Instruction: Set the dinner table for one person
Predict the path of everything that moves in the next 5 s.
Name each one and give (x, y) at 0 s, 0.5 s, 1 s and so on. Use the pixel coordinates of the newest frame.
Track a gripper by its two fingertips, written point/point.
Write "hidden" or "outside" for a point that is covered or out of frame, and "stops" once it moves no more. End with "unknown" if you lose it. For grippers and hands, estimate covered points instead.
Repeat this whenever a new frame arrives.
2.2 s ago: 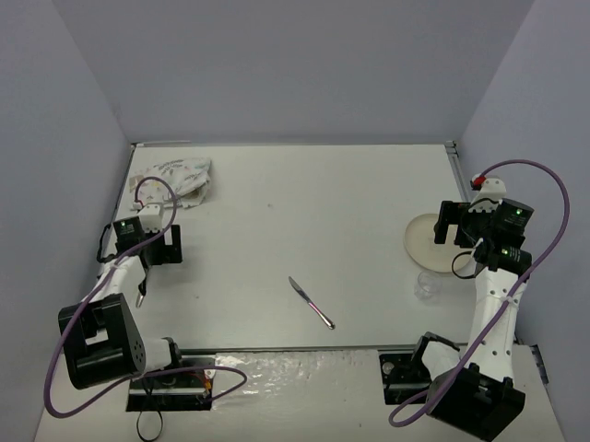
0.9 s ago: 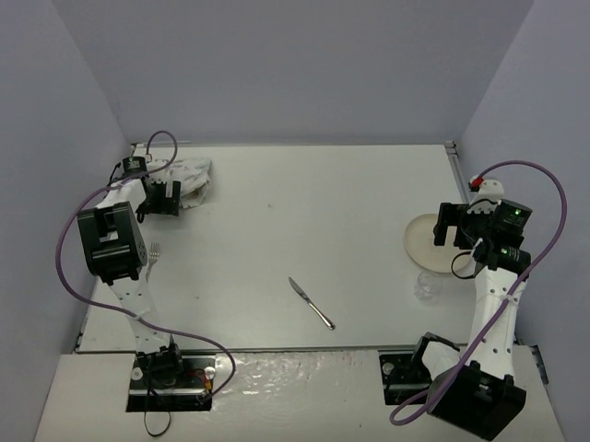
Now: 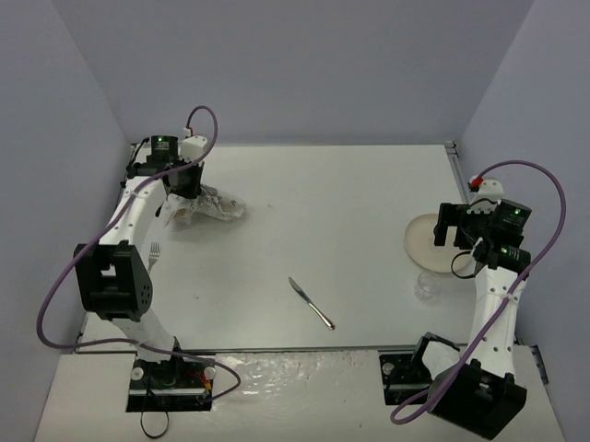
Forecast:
animal-print cloth placemat: (203, 203) (237, 193) (248, 214) (268, 243) (274, 253) (274, 254) (274, 254) (273, 257) (272, 275) (272, 285) (272, 285)
left gripper: (190, 197)/(195, 198) (210, 186)/(216, 186) (233, 199)/(239, 200) (230, 198)/(254, 208) (233, 193)/(260, 210) (237, 187)/(261, 208) (265, 202)/(282, 224) (267, 215)/(281, 236) (263, 235)/(275, 257) (264, 232)/(276, 254) (264, 219)/(277, 241)
right gripper: (439, 245)/(466, 249) (439, 245)/(466, 249) (439, 246)/(466, 250) (439, 246)/(466, 250) (418, 236)/(445, 235) (387, 222)/(413, 214) (388, 234)/(413, 226) stops

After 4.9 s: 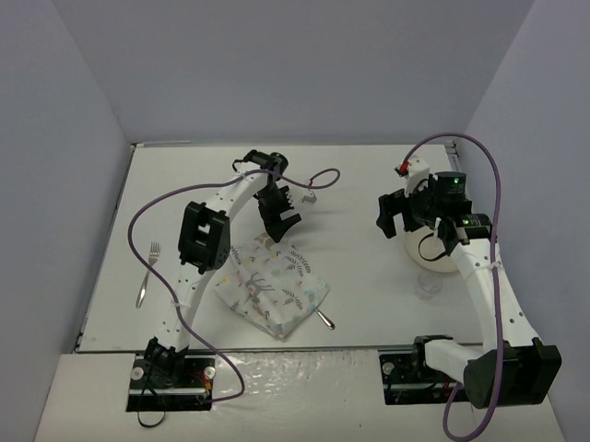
animal-print cloth placemat: (272, 285) (272, 285) (272, 285) (272, 285) (270, 282) (265, 274) (257, 252) (257, 254) (240, 254) (246, 239) (261, 220)
left gripper: (264, 220)/(277, 242) (265, 218)/(279, 237) (265, 224)/(277, 238) (269, 228)/(277, 235) (270, 224)/(274, 226) (260, 208)/(265, 210) (240, 198)/(244, 199) (218, 216)/(222, 215) (201, 218)/(206, 216) (199, 205)/(204, 202) (198, 205)/(202, 202)
right gripper: (390, 238)/(416, 229) (390, 237)/(416, 229) (390, 236)/(416, 228) (391, 236)/(417, 228) (384, 231)/(409, 222) (365, 220)/(388, 209) (289, 250)/(313, 231) (277, 231)/(299, 216) (268, 237)/(273, 235) (276, 229)/(280, 227) (299, 216)/(312, 210)

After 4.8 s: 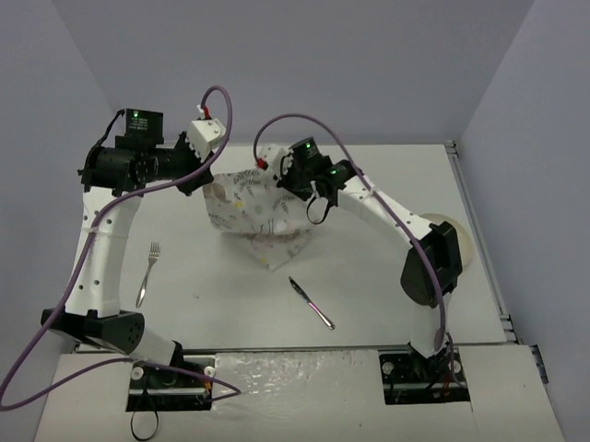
animal-print cloth placemat: (262, 211) (261, 235) (257, 252) (255, 261) (255, 261) (255, 261) (255, 261) (255, 261) (258, 206) (265, 227) (253, 249)
left gripper: (201, 185)/(205, 182) (195, 235)/(199, 232) (184, 268)/(188, 266) (178, 286)/(183, 284) (179, 286)/(183, 285) (180, 286)/(184, 284) (180, 284)/(184, 282) (179, 276)/(184, 273) (179, 223)/(183, 220) (174, 219)/(177, 216) (174, 229)/(177, 225)
right gripper: (300, 198)/(304, 196) (298, 242)/(324, 232) (284, 226)/(308, 214) (271, 216)/(293, 203) (272, 219)/(291, 205) (278, 216)/(292, 210) (279, 214)/(284, 212) (281, 214)/(285, 213) (304, 165)/(308, 164) (321, 183)/(325, 184) (316, 217)/(320, 219)

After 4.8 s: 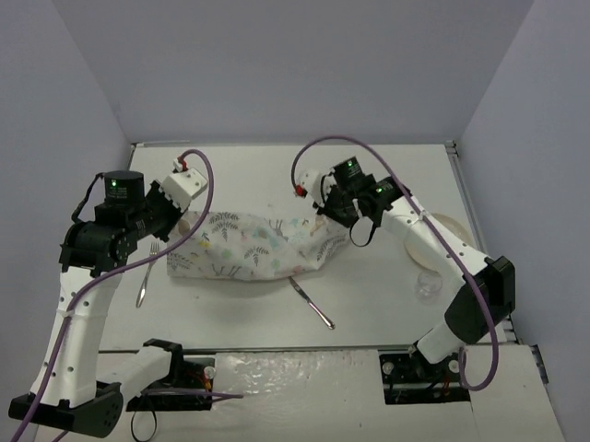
animal-print cloth placemat: (254, 245) (251, 257) (260, 205) (277, 188) (285, 182) (284, 199) (287, 215) (281, 222) stops
left gripper: (174, 227)/(178, 223) (173, 234)/(176, 230) (158, 202)/(161, 198) (154, 171)/(155, 167) (141, 160)/(142, 156) (149, 167)/(151, 163) (190, 163)/(193, 160) (195, 157)/(212, 159) (175, 161)/(205, 167) (184, 196)/(201, 200) (203, 217)/(208, 217)
right gripper: (319, 213)/(323, 215) (309, 227)/(313, 228) (357, 164)/(360, 167) (398, 144)/(400, 148) (426, 134)/(429, 138) (419, 138)/(422, 142) (382, 150)/(385, 153) (352, 167)/(367, 163) (358, 176)/(384, 167) (360, 196)/(374, 192) (343, 221)/(348, 220)

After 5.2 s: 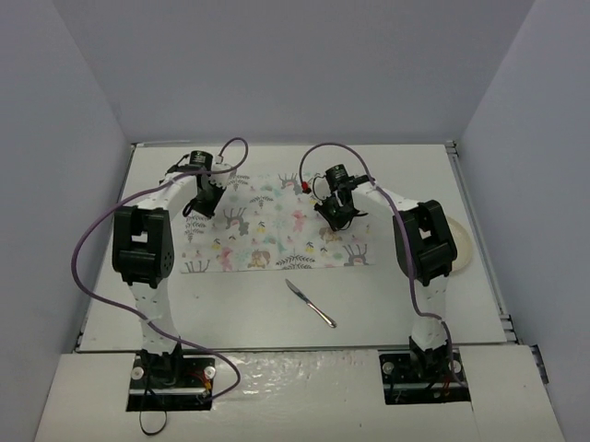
round beige plate: (439, 243) (439, 243) (439, 243) (439, 243) (439, 243) (439, 243) (439, 243) (439, 243) (432, 247) (406, 222) (373, 176)
clear plastic cup: (428, 285) (428, 285) (428, 285) (428, 285) (428, 285) (428, 285) (428, 285) (428, 285) (427, 325) (430, 312) (431, 304)
left gripper: (206, 217)/(211, 218) (206, 215)/(215, 219) (198, 205)/(216, 215) (188, 196)/(213, 209) (192, 208)/(212, 219) (192, 214)/(210, 225) (187, 211)/(207, 226) (182, 195)/(205, 208) (179, 198)/(202, 211) (176, 195)/(199, 206) (174, 193)/(198, 204)
right gripper: (333, 229)/(337, 228) (331, 219)/(341, 214) (333, 209)/(351, 198) (368, 196)/(393, 184) (418, 223)/(443, 215) (447, 242)/(472, 235) (450, 252)/(475, 245) (451, 256)/(472, 248) (458, 248)/(465, 247) (436, 216)/(440, 215) (406, 169)/(410, 169)

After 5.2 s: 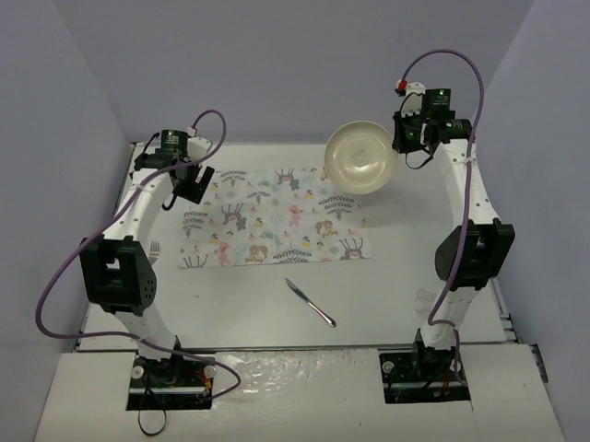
round beige plate: (361, 157) (300, 207) (284, 209) (280, 213) stops
left gripper: (174, 193)/(197, 203) (174, 203)/(197, 214) (176, 207)/(199, 217) (176, 207)/(200, 217) (175, 208)/(199, 218) (171, 222)/(195, 231) (174, 238)/(198, 249) (176, 237)/(200, 248) stops
right gripper: (395, 151)/(400, 152) (324, 190)/(328, 188) (308, 192)/(312, 190) (301, 196)/(313, 189) (311, 201)/(333, 186) (374, 227)/(398, 211) (437, 275)/(461, 260) (430, 293)/(460, 276) (426, 293)/(455, 274) (424, 293)/(448, 271) (428, 296)/(450, 274)

